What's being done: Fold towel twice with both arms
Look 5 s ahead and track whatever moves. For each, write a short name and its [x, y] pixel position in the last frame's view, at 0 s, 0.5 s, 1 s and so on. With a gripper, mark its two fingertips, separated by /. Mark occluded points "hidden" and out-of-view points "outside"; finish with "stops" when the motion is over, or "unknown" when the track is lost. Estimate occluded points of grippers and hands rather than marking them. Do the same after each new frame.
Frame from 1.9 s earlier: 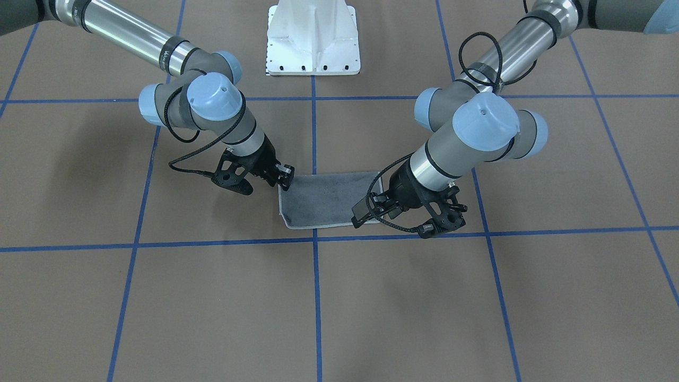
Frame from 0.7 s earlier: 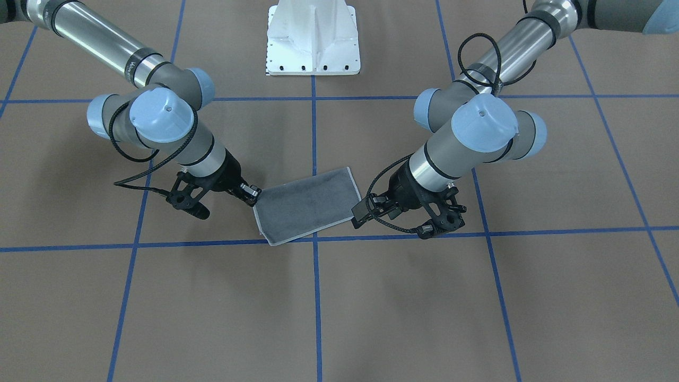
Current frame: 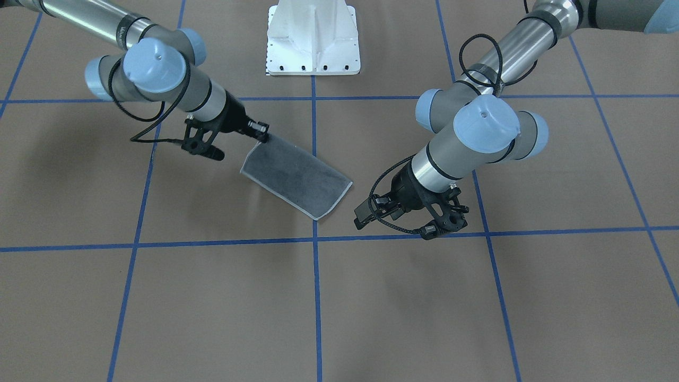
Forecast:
grey towel with pink inner side: [297, 177] [306, 162] [315, 146] [317, 143] [317, 143] [317, 143] [317, 143] [317, 143] [317, 143] [317, 144] [321, 158]
robot's left gripper: [391, 217]/[359, 225] [397, 218]/[365, 226] [400, 213]/[369, 220] [398, 162]/[368, 170] [360, 110]/[332, 118] [348, 93]/[321, 100] [344, 99]/[320, 106] [336, 103]/[317, 109] [327, 107]/[322, 108] [317, 105]/[316, 105] [319, 129]/[318, 129]
robot's right gripper: [269, 135]/[269, 135] [312, 100]/[311, 100] [322, 120]/[303, 116] [253, 166]/[223, 158] [174, 214]/[142, 206] [150, 225]/[118, 218] [149, 226]/[117, 219] stops

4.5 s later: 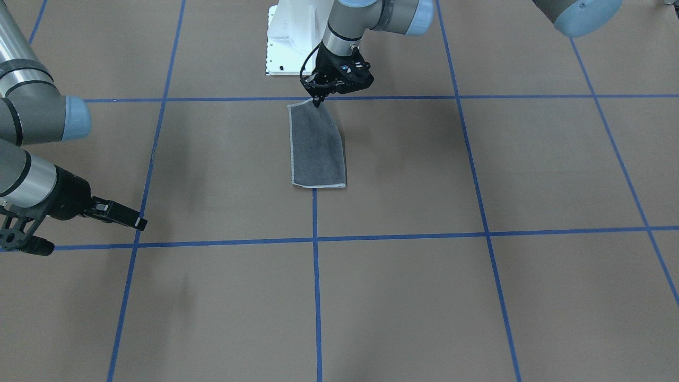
grey towel with pink inner side: [317, 144] [321, 158] [324, 172] [327, 181] [328, 185] [330, 190] [331, 193] stops
robot's left gripper: [317, 105]/[316, 105] [319, 130]/[318, 130] [324, 165]/[323, 165] [328, 178]/[328, 178] [332, 185]/[332, 186] [335, 194]/[335, 195] [332, 202]/[330, 203] [344, 201]/[325, 216] [345, 200]/[322, 217] [343, 196]/[318, 212] [336, 207]/[312, 224]

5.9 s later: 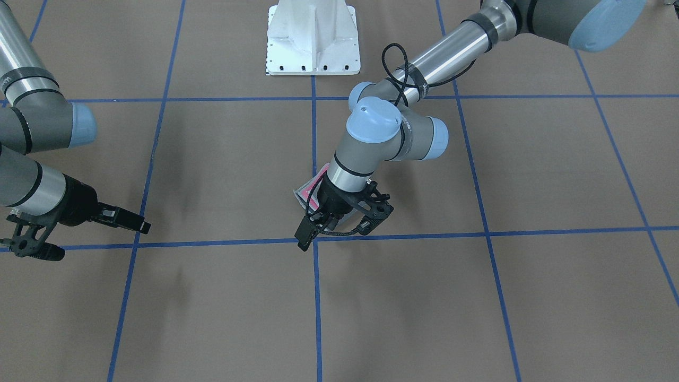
robot's left gripper: [329, 228]/[303, 247] [353, 236]/[324, 258] [464, 225]/[426, 234] [629, 221]/[578, 217] outside/[677, 176] outside outside outside outside stops
robot's right gripper: [148, 229]/[116, 222] [149, 234]/[116, 229] [123, 255]/[88, 253] [10, 270]/outside outside outside outside outside outside outside outside

